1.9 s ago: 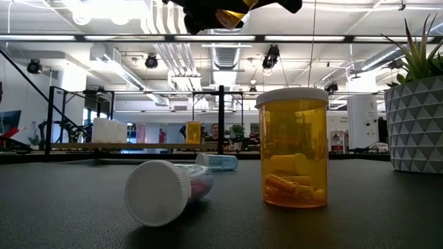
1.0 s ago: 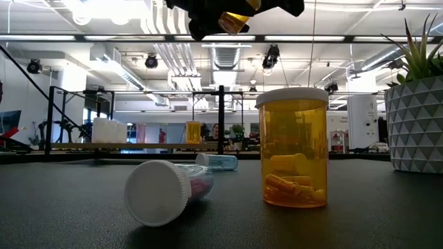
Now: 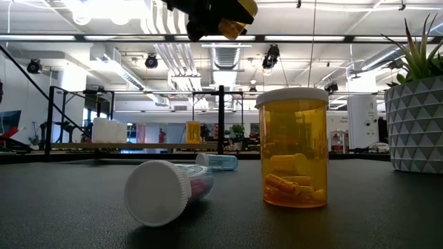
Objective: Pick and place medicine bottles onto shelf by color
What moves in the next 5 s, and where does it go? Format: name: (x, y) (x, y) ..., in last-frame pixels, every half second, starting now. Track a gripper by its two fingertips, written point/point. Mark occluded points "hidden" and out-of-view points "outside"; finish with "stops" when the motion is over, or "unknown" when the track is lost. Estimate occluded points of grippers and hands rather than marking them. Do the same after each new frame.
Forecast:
small amber pill bottle: (237, 19) (220, 18) (193, 19) (186, 45) (187, 61) (190, 75) (189, 77) (184, 83) (178, 98) (179, 117) (181, 124)
left gripper: (254, 21)/(246, 31) (237, 24)/(227, 29) (209, 22)/(199, 28) (202, 46)/(191, 48) (203, 62)/(192, 64) (206, 77)/(195, 77) (204, 79)/(192, 79) (199, 85)/(187, 86) (192, 100)/(181, 102) (194, 119)/(181, 121) (197, 125)/(183, 127)
right gripper: outside outside (307, 1)/(307, 15) (322, 15)/(321, 29) (332, 28)/(330, 43) (340, 39)/(338, 56) (338, 48)/(339, 66) stops

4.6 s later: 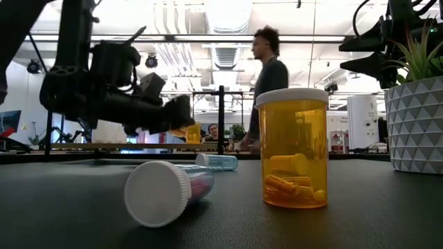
small amber pill bottle: (180, 121) (182, 125) (184, 128) stops
left gripper: (195, 122)/(181, 125) (197, 126)/(183, 128) (200, 129)/(185, 130) (200, 130)/(186, 131) (199, 130)/(184, 132) (199, 128)/(181, 132) (200, 126)/(178, 132) (201, 124)/(174, 132) (195, 111)/(173, 117) (189, 98)/(171, 102) (188, 102)/(172, 105)

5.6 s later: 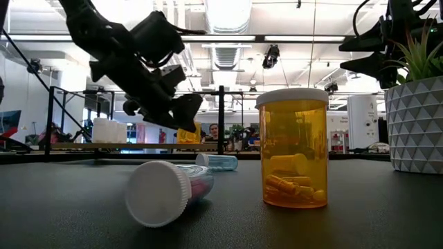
left gripper: (196, 131)/(178, 129) (199, 129)/(181, 125) (200, 131)/(182, 129) (200, 131)/(182, 129) (201, 126)/(184, 124) (207, 126)/(191, 124) (206, 127)/(191, 125) (210, 107)/(195, 109) (221, 70)/(206, 78) (234, 40)/(221, 52) (248, 29)/(235, 44)

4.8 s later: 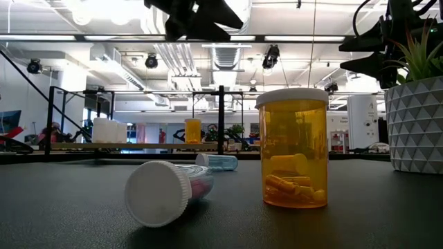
pink bottle with white cap: (289, 164) (289, 164) (289, 164) (289, 164) (289, 164) (289, 164) (289, 164) (291, 164) (293, 163) (294, 159) (310, 99)
left gripper: (243, 26)/(230, 39) (255, 32)/(243, 53) (283, 42)/(273, 57) (289, 86)/(273, 100) (295, 124)/(274, 136) (299, 142)/(274, 150) (300, 155)/(276, 160) (296, 164)/(278, 167) (293, 165)/(280, 169) (293, 161)/(281, 164) (307, 103)/(298, 105)

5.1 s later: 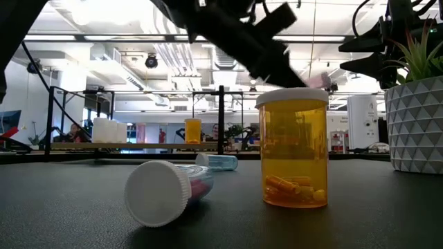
pink bottle with white cap: (314, 84) (319, 31) (316, 7) hidden hidden hidden hidden hidden hidden hidden hidden
left gripper: (311, 89)/(302, 91) (324, 34)/(316, 36) (325, 7)/(315, 15) outside outside outside outside outside outside outside outside
right gripper: (338, 48)/(339, 66) (338, 43)/(339, 65) (349, 16)/(340, 39) outside outside outside outside outside outside outside outside

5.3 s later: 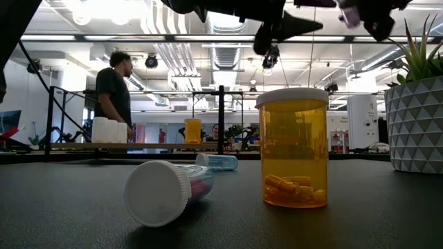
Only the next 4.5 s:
pink bottle with white cap: (349, 12) (360, 41) (342, 26) (339, 26) (336, 26) (337, 26) (337, 29) (332, 32) (273, 44) (182, 64)
left gripper: (337, 5)/(323, 26) (334, 10)/(320, 30) (337, 8)/(325, 30) (337, 8)/(325, 27) (337, 8)/(326, 25) (337, 9)/(328, 23) (337, 11)/(328, 24) (333, 16)/(324, 29) (276, 32)/(269, 40) (187, 57)/(179, 60)
right gripper: (341, 4)/(339, 18) (350, 37)/(345, 48) (333, 22)/(329, 32) (330, 22)/(326, 32) (327, 22)/(323, 32) (327, 22)/(323, 32) (331, 20)/(326, 35) (350, 17)/(349, 28) (361, 5)/(362, 13) (361, 4)/(362, 12)

